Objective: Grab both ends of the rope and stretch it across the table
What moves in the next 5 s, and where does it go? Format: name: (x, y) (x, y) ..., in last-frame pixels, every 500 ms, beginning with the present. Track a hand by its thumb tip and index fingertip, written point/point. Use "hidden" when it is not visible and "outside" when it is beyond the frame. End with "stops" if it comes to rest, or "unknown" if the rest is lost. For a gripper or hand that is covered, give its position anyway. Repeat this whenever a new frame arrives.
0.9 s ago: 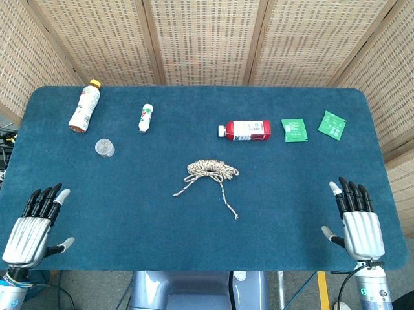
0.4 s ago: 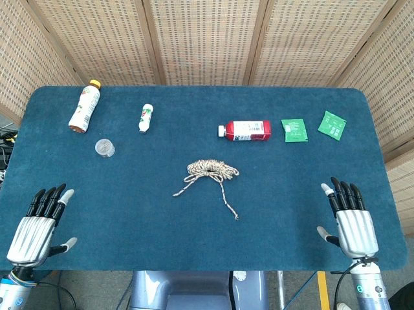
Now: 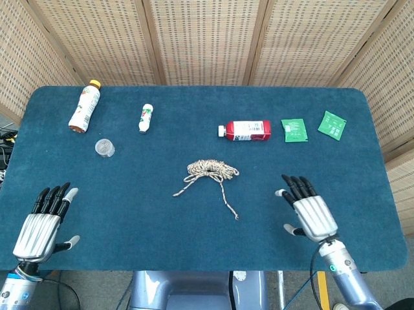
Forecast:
left robot hand: (78, 238)/(76, 189) (81, 235)/(80, 187) (82, 236)/(82, 188) (82, 235)/(83, 188) (83, 235)/(83, 188) (83, 235)/(84, 188) (83, 235)/(84, 188) (83, 235)/(84, 188) (84, 235)/(84, 188) (85, 236)/(86, 188) (97, 222)/(102, 176)
right robot hand: (285, 225)/(276, 193) (254, 218)/(243, 209) (236, 218)/(230, 213) (235, 216)/(228, 213) (247, 207)/(241, 201) (252, 205)/(248, 196) (246, 206)/(243, 196) (247, 204)/(245, 196) (248, 202)/(247, 197) stops

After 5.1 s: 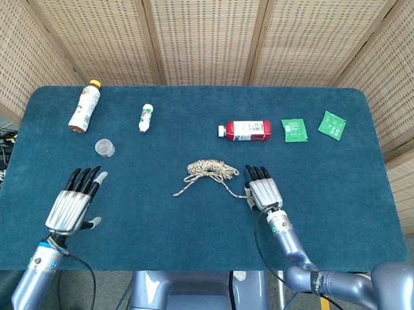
beige coiled rope: (212, 172) (212, 172) (212, 172) (212, 172) (212, 172) (212, 172) (212, 172) (212, 172) (212, 172) (206, 175) (200, 171)
left robot hand: (100, 219)/(106, 173) (142, 205)/(149, 182) (162, 201)/(165, 186) (170, 199)/(172, 188) (173, 197)/(175, 189) (174, 197)/(176, 191) (175, 197)/(176, 192) (175, 197)/(176, 192) (174, 196)/(175, 192) (154, 182)/(155, 178) (115, 167)/(116, 162)
right robot hand: (248, 200)/(248, 195) (248, 201)/(246, 196) (247, 200)/(246, 196) (245, 200)/(244, 196) (245, 200)/(244, 196) (246, 200)/(245, 196) (246, 200)/(245, 196) (246, 200)/(245, 196) (246, 200)/(245, 196) (255, 193)/(254, 188) (285, 183)/(285, 179)

